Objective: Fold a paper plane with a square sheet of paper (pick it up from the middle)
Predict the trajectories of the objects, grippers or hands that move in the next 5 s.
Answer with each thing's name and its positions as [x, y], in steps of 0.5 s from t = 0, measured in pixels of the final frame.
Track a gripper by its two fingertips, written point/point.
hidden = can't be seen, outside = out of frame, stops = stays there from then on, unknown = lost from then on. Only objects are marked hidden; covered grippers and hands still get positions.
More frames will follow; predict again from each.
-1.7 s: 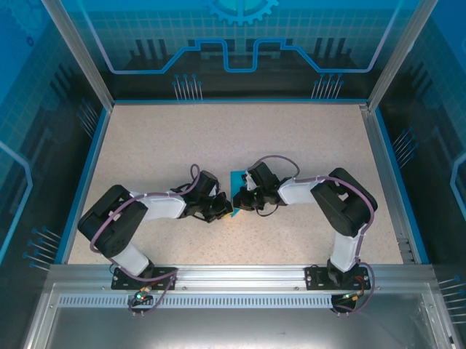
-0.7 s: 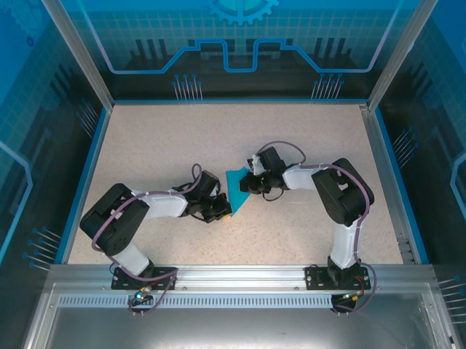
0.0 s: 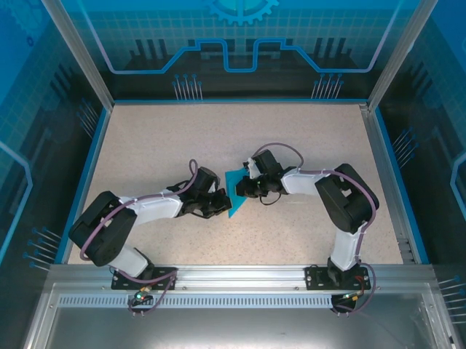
folded turquoise paper: [237, 189] [236, 189] [235, 190] [236, 190] [236, 190] [235, 190] [235, 190] [235, 190] [235, 190] [235, 190] [241, 163]
robot's left gripper: [230, 207]/[230, 207] [231, 206]/[231, 206] [230, 208]/[230, 208] [229, 208]/[230, 208] [230, 208]/[230, 208] [222, 200]/[232, 196] [213, 194]/[225, 187] [227, 194]/[231, 192] [225, 199]/[228, 198] [218, 198]/[224, 194] [219, 185]/[232, 174]
robot's right gripper: [236, 193]/[238, 193] [233, 193]/[234, 193] [231, 194]/[232, 194] [236, 180]/[237, 181] [246, 164]/[247, 165] [243, 171]/[250, 173] [234, 181]/[241, 184] [234, 183]/[241, 185] [229, 184]/[236, 187] [232, 187]/[232, 187] [240, 158]/[241, 158]

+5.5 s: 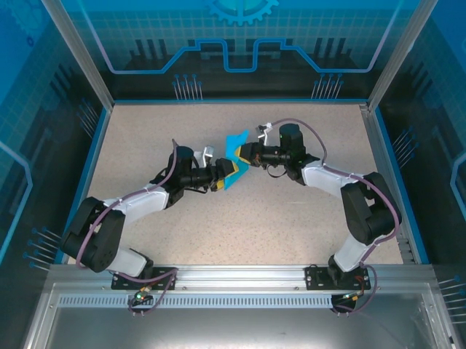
folded turquoise paper: [236, 158] [236, 160] [221, 164] [208, 174] [218, 183] [221, 183] [225, 185] [228, 188] [240, 188] stops
robot's left gripper: [231, 178]/[237, 170] [232, 172]/[233, 170] [220, 172]/[221, 172] [202, 179]/[203, 179] [216, 189]/[227, 189] [200, 179]/[217, 170] [176, 190]/[195, 176] [176, 191]/[196, 177] [181, 191]/[201, 178] [200, 195]/[217, 184] [220, 198]/[231, 190]
robot's right gripper: [235, 154]/[236, 154] [235, 157]/[236, 159] [247, 161]/[261, 167] [262, 172]/[280, 178] [267, 174]/[286, 182] [238, 182]/[252, 183] [208, 194]/[216, 193] [224, 205]/[231, 203] [235, 193]/[243, 192] [240, 191]/[247, 192] [245, 193]/[251, 195]

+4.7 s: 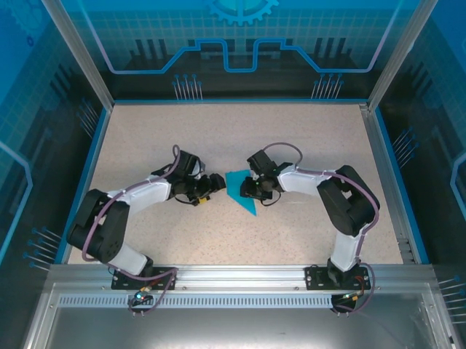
robot's left gripper: [209, 198]/[224, 188] [224, 198]/[234, 191] [228, 196]/[238, 189] [226, 196]/[237, 188] [234, 193]/[237, 191] [234, 193]/[234, 193] [232, 195]/[232, 195] [232, 194]/[233, 194] [230, 193]/[234, 190] [217, 185]/[225, 176] [223, 190]/[230, 185]
robot's right gripper: [244, 194]/[251, 196] [245, 193]/[251, 195] [245, 193]/[251, 195] [245, 193]/[251, 195] [245, 193]/[251, 195] [251, 188]/[264, 186] [240, 204]/[253, 193] [237, 207]/[244, 198] [240, 199]/[242, 197] [245, 193]/[245, 192] [244, 191]/[244, 191]

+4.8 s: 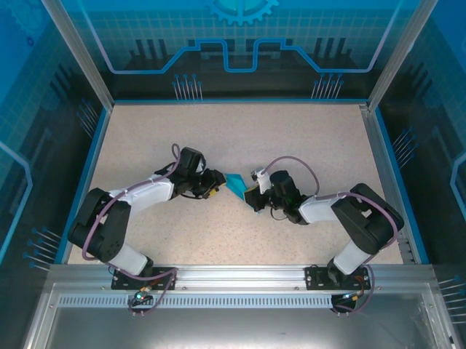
robot's left gripper: [218, 189]/[225, 183] [228, 191]/[234, 187] [232, 194]/[237, 190] [235, 190]/[239, 187] [237, 192]/[241, 189] stops
robot's right gripper: [244, 194]/[245, 193] [245, 193]/[245, 193] [246, 194]/[246, 194] [245, 196]/[246, 196] [245, 197]/[245, 197] [245, 196]/[245, 196] [245, 196]/[245, 196] [245, 196]/[245, 196] [244, 196]/[245, 196] [246, 198]/[248, 198] [250, 200]/[251, 200]

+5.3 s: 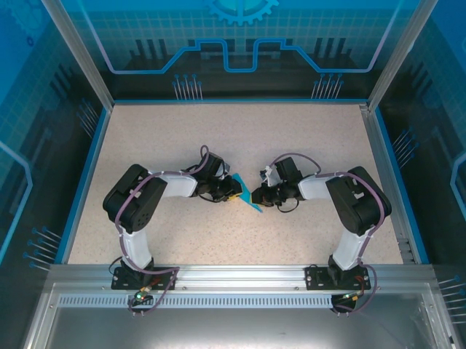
robot's right gripper: [250, 202]/[251, 202] [250, 203]/[251, 203] [250, 203]/[252, 203] [253, 205]/[255, 205] [254, 206]/[256, 206] [257, 208]/[258, 208] [260, 208]/[261, 208] [263, 206]/[266, 206] [247, 203]/[249, 203] [253, 206]/[255, 206] [255, 206]/[256, 206]

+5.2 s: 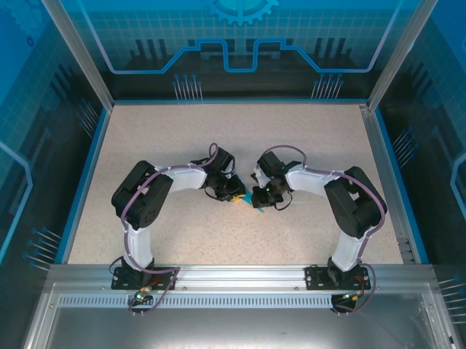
robot's left gripper: [240, 197]/[243, 196] [240, 197]/[243, 196] [240, 197]/[243, 196] [240, 197]/[243, 196] [240, 197]/[243, 196] [240, 197]/[243, 196] [240, 197]/[243, 195] [240, 195]/[244, 194] [233, 185]/[237, 184] [228, 186]/[233, 185] [225, 186]/[229, 184]

